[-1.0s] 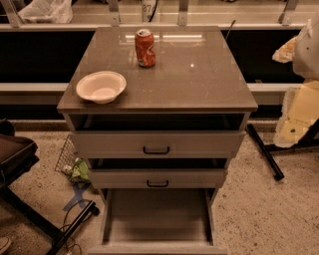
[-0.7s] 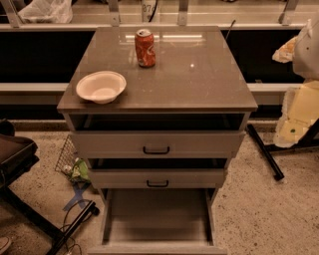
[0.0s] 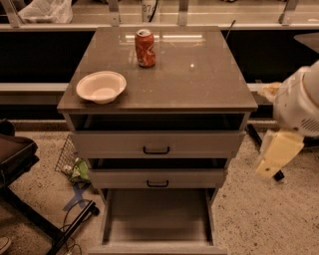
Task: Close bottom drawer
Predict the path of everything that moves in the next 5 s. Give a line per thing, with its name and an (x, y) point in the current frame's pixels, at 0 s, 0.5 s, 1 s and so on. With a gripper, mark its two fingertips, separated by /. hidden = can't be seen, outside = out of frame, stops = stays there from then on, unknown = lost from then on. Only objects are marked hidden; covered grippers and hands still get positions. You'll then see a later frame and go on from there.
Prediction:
robot gripper with yellow fingers: (258, 92)/(262, 88) (239, 138)/(243, 133) (220, 184)/(223, 179) (207, 217)/(209, 211) (205, 221)/(207, 216) (202, 226)/(204, 221) (201, 234)/(202, 230) (199, 245)/(200, 240) (197, 253)/(200, 248) outside outside

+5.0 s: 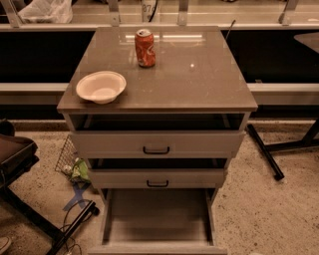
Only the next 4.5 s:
grey drawer with black handle: (158, 224) (158, 223) (158, 222) (158, 216) (158, 210) (158, 204) (158, 200) (158, 198) (158, 195) (158, 194)
robot gripper with yellow fingers: outside outside (183, 253)/(185, 253) (179, 252)/(181, 249) (177, 246)/(177, 242) (174, 236)/(174, 232) (169, 224)/(169, 221) (168, 215)/(168, 212) (165, 208)/(165, 204) (164, 205)/(164, 202)

